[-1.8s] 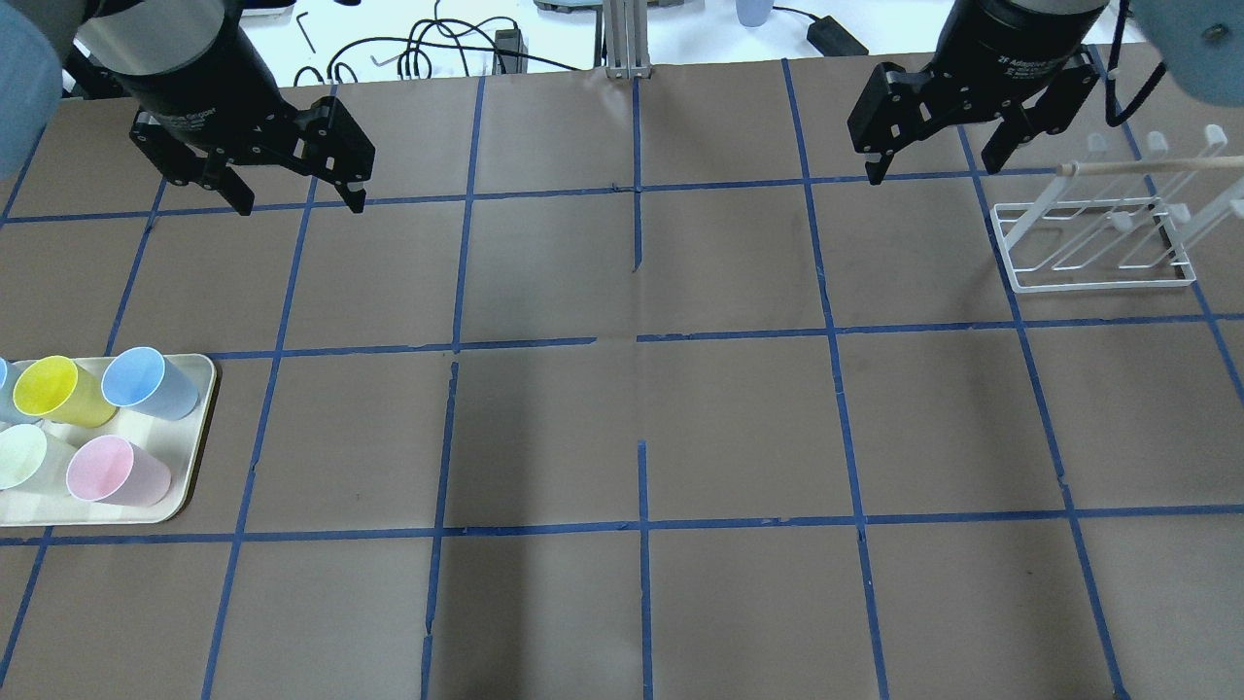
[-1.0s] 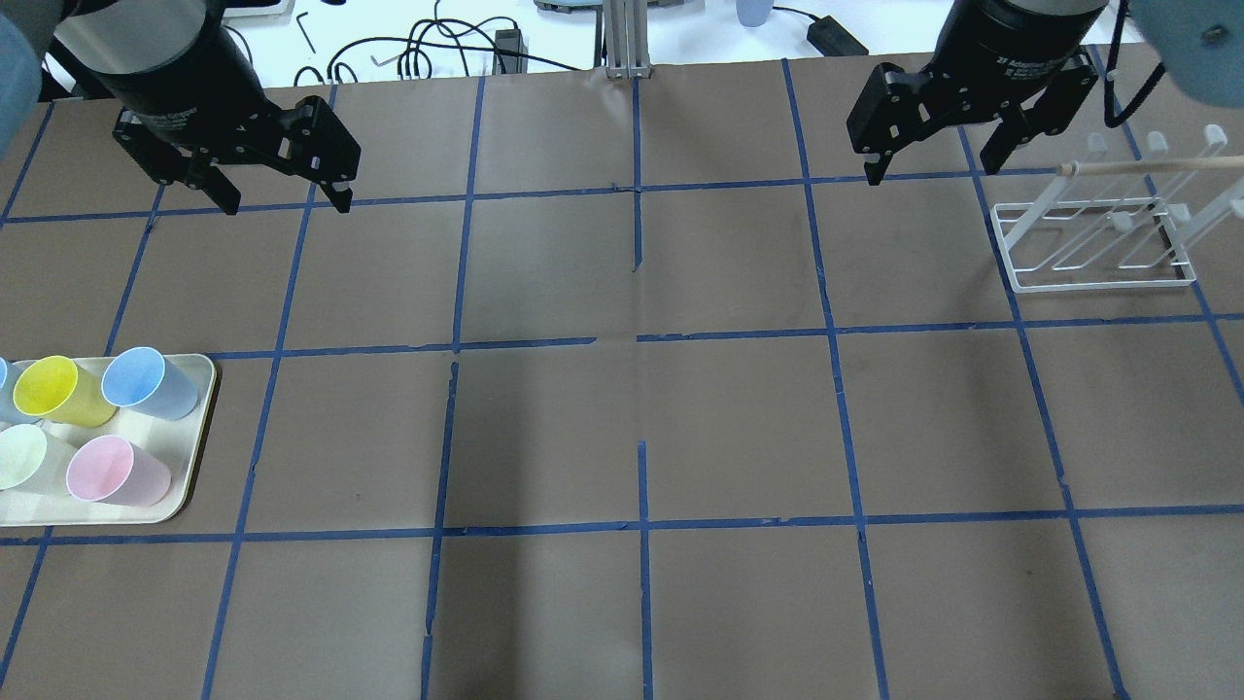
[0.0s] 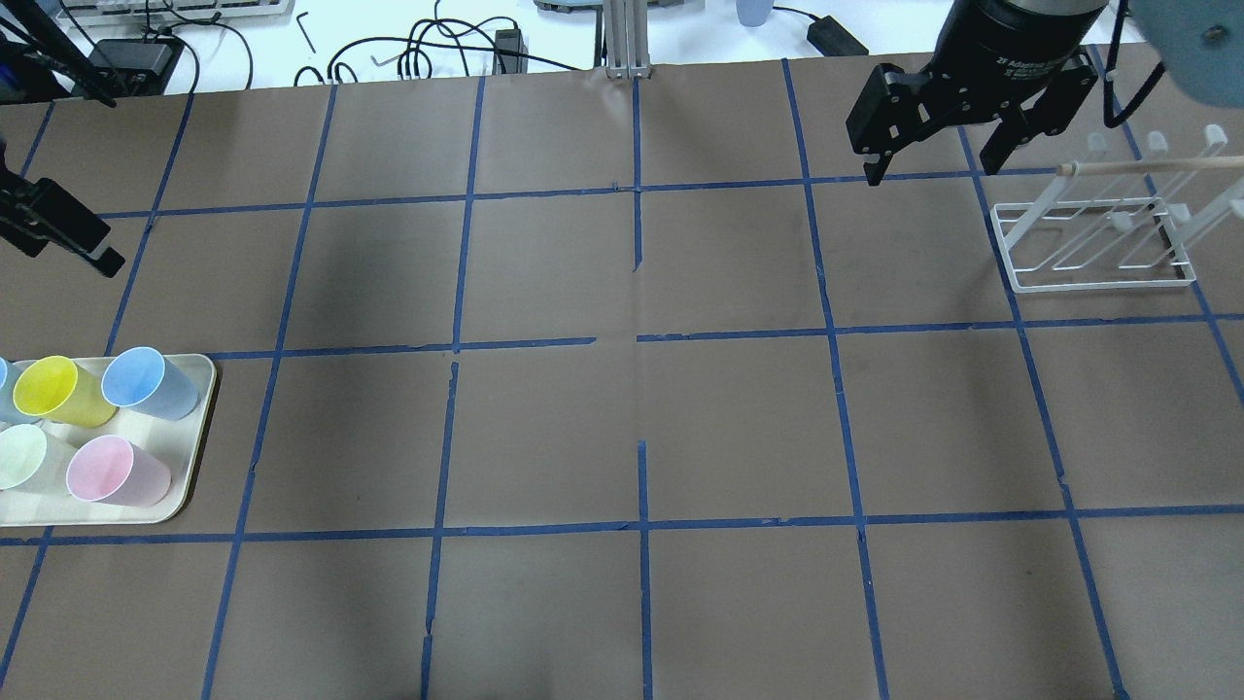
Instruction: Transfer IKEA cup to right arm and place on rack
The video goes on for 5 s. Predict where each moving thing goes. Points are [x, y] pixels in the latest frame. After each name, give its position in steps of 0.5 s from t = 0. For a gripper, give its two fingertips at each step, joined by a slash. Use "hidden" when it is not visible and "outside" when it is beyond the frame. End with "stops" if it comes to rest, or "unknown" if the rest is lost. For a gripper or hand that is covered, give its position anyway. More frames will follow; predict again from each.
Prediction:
light blue cup: [152, 383] [152, 383] [152, 383] [152, 383] [152, 383] [152, 383] [156, 377] [151, 361] [214, 310] [358, 225] [486, 164]
robot's left gripper: [43, 249]/[114, 268] [41, 269]/[96, 294] [58, 293]/[103, 320] [87, 310]/[128, 340] [105, 328]/[144, 359] [113, 334]/[150, 365] [130, 348]/[149, 364] [133, 353]/[134, 354] [151, 310]/[152, 311] [320, 228]/[321, 228] [471, 186]/[471, 184]
robot's right gripper: [875, 175]/[982, 167] [875, 174]/[983, 166] [875, 175]/[982, 167] [875, 176]/[982, 168] [875, 176]/[982, 167] [876, 176]/[982, 168] [880, 170]/[987, 161] [883, 173]/[991, 163] [878, 180]/[985, 172] [875, 175]/[980, 171] [910, 157]/[1006, 182]

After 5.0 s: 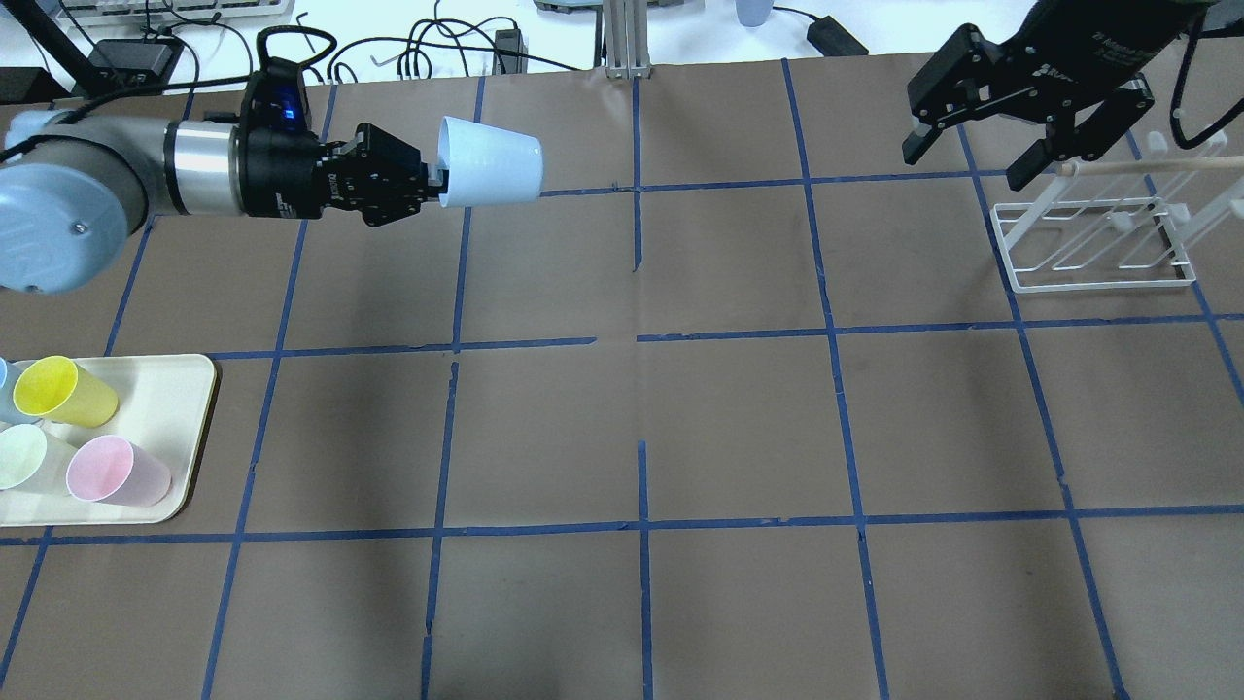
light blue cup: [488, 163] [637, 124] [728, 124] [797, 138] [829, 165] [841, 176] [843, 173] [844, 170] [844, 166] stops
robot's left gripper: [473, 185]/[473, 184] [635, 149]/[635, 147] [737, 157]/[736, 154] [786, 173]/[786, 170] [822, 202]/[821, 200] [827, 210]/[826, 208] [828, 207]/[828, 205] stops
robot's right gripper: [911, 156]/[1007, 182] [981, 144]/[1049, 212] [1041, 91]/[1069, 202] [988, 58]/[1009, 182] [900, 72]/[930, 187] [885, 79]/[917, 188] [884, 102]/[922, 208] [874, 107]/[914, 213] [845, 110]/[886, 216] [837, 115]/[875, 212] [837, 119]/[867, 198]

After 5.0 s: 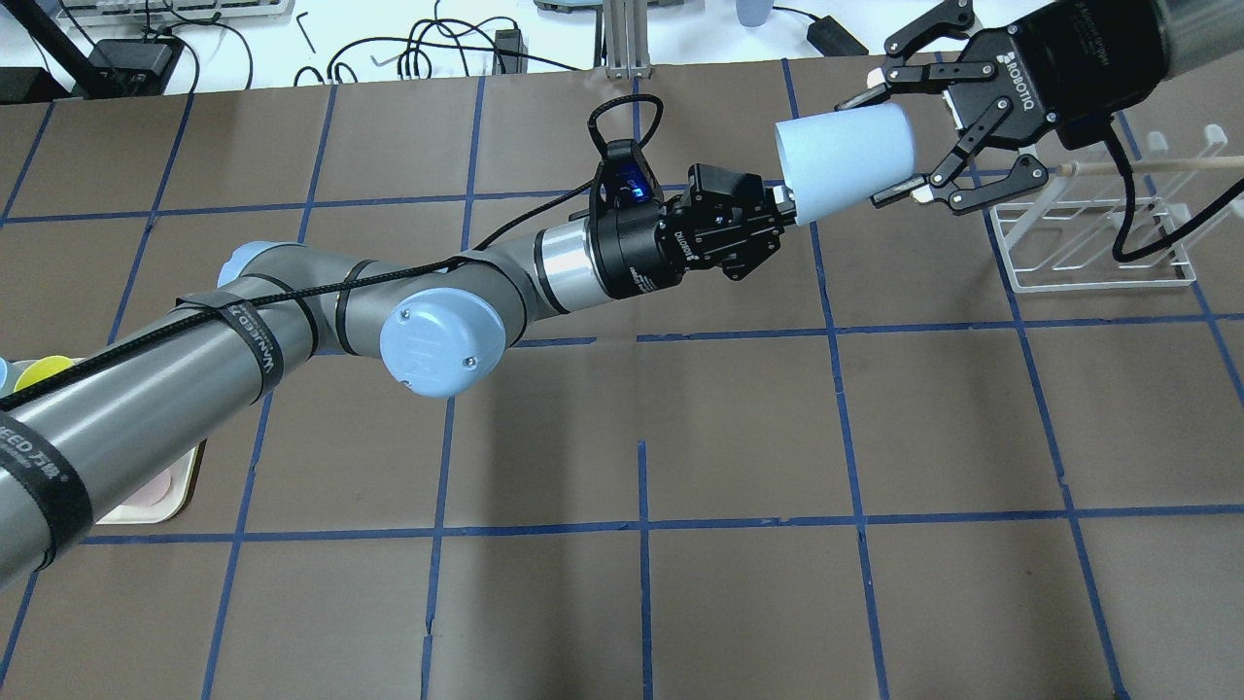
light blue cup: [846, 159] [863, 150] [880, 140] [897, 131] [955, 168] [1014, 195] [1069, 201] [1125, 189] [1155, 188] stops
robot's left gripper: [832, 199]/[831, 196] [833, 207]/[827, 180] [820, 207]/[814, 173] [767, 223]/[765, 191] [642, 253]/[648, 223] [494, 276]/[527, 247] [328, 242]/[402, 234] [265, 193]/[356, 205] [256, 194]/[351, 206] [251, 200]/[350, 202] [249, 204]/[350, 201]
robot's right gripper: [837, 119]/[867, 198] [841, 117]/[870, 194] [850, 109]/[878, 186] [889, 87]/[918, 164] [947, 129]/[995, 192] [996, 162]/[1063, 201] [1042, 183]/[1115, 194] [1093, 168]/[1164, 163] [1139, 176]/[1207, 167] [1134, 177]/[1200, 168] [1126, 179]/[1191, 170]

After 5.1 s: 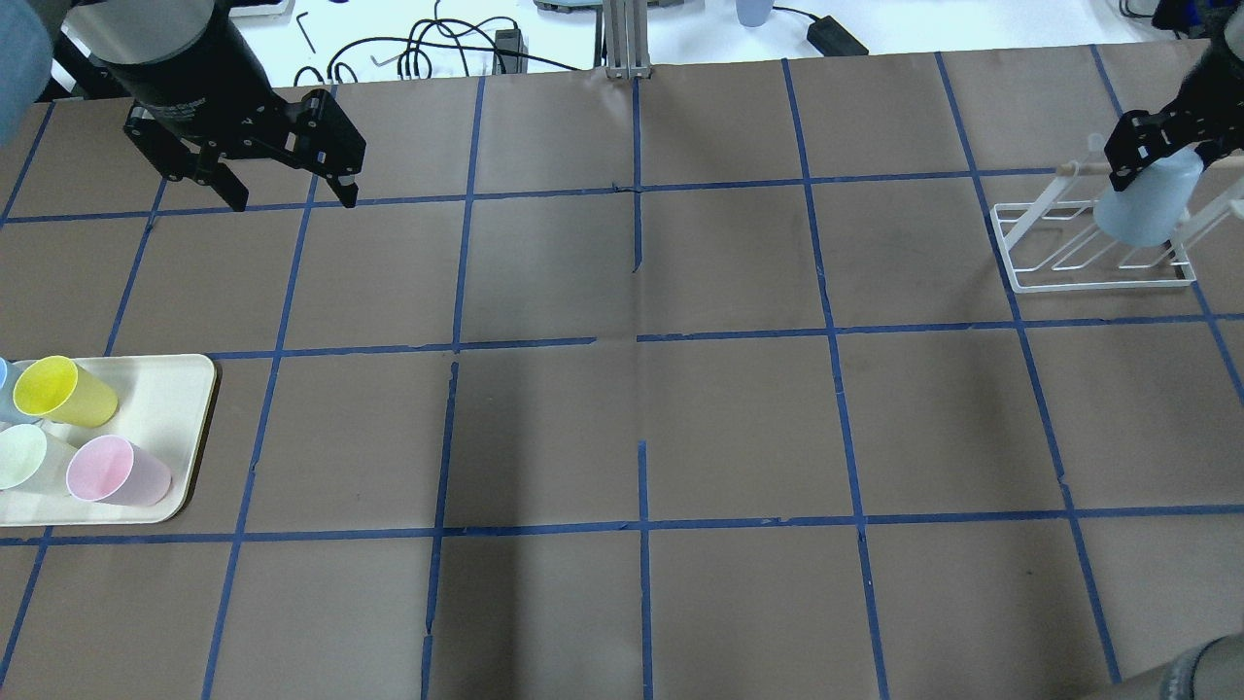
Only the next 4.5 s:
light blue cup: [1149, 194] [1139, 199] [1128, 203] [1114, 222] [1100, 239] stops
robot's right gripper: [1125, 180]/[1190, 171] [1117, 184]/[1180, 175] [1107, 188]/[1168, 180] [1099, 174]/[1185, 162] [1124, 157]/[1219, 143] [1153, 167]/outside [1085, 192]/[1193, 174] [887, 203]/[996, 188] [855, 200]/[965, 187] [866, 192]/[978, 176]

